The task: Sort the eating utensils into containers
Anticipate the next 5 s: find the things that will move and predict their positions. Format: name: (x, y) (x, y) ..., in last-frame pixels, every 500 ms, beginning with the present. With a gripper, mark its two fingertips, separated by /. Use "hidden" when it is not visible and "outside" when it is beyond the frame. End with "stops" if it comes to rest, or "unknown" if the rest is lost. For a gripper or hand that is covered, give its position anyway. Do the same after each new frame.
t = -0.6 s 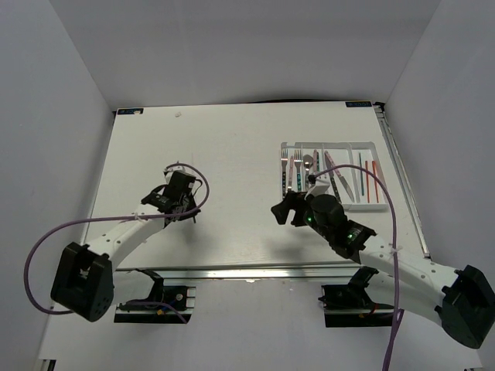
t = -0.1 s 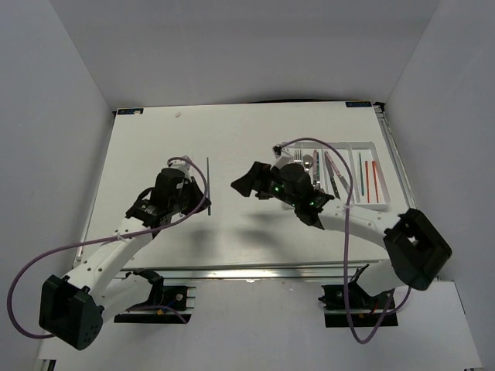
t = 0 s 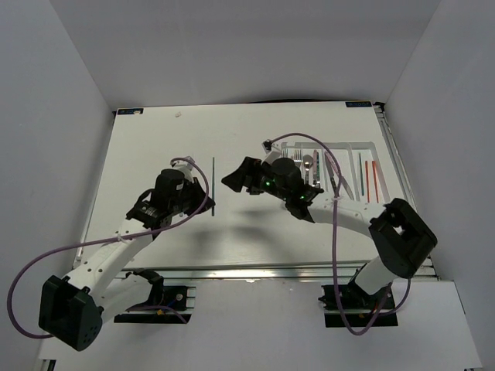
dark green chopstick: (213, 186) (254, 165) (296, 155) (341, 170) (370, 179) hidden hidden (370, 179) stops
white chopstick: (194, 180) (194, 180) (194, 180) (194, 180) (194, 180) (194, 180) (194, 180) (224, 190) (247, 189) (286, 175) (346, 168)
robot's left gripper: (213, 202)/(214, 202) (217, 203)/(221, 203) (168, 191)/(194, 188) (168, 195)/(194, 192) (175, 198)/(200, 194) (188, 193)/(202, 189) (199, 196)/(199, 196) (228, 217)/(228, 217) (250, 207)/(250, 207) (224, 199)/(246, 194) (167, 196)/(194, 194)
robot's right gripper: (222, 180)/(238, 181) (214, 185)/(214, 185) (346, 145)/(346, 145) (372, 173)/(372, 173) (358, 146)/(384, 146) (301, 171)/(319, 167) (294, 182)/(309, 176) (281, 182)/(293, 185) (249, 178)/(262, 183) (262, 177)/(263, 177) (355, 168)/(356, 168)

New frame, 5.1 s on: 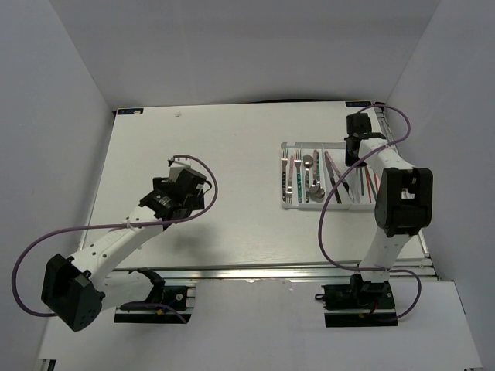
white chopstick: (354, 173) (363, 177) (366, 177) hidden hidden hidden (367, 179) (367, 179) hidden hidden (367, 179)
knife with teal handle: hidden hidden hidden (179, 189) (180, 187) (198, 186) (230, 181) (247, 173) (285, 160) (325, 154) (339, 171)
robot's left gripper: (165, 200)/(193, 198) (165, 199)/(193, 197) (165, 199)/(193, 197) (155, 202)/(180, 193) (179, 200)/(185, 198) (201, 208)/(201, 208) (235, 197)/(235, 197) (239, 193)/(239, 193) (225, 189)/(241, 186) (177, 192)/(203, 189) (174, 197)/(199, 195)
robot's right gripper: (358, 166)/(359, 166) (367, 166)/(368, 166) (363, 165)/(371, 164) (296, 153)/(319, 148) (287, 170)/(305, 163) (279, 176)/(293, 174) (242, 181)/(252, 183) (234, 177)/(235, 177) (243, 170)/(244, 170) (327, 156)/(329, 157) (338, 168)/(340, 168)

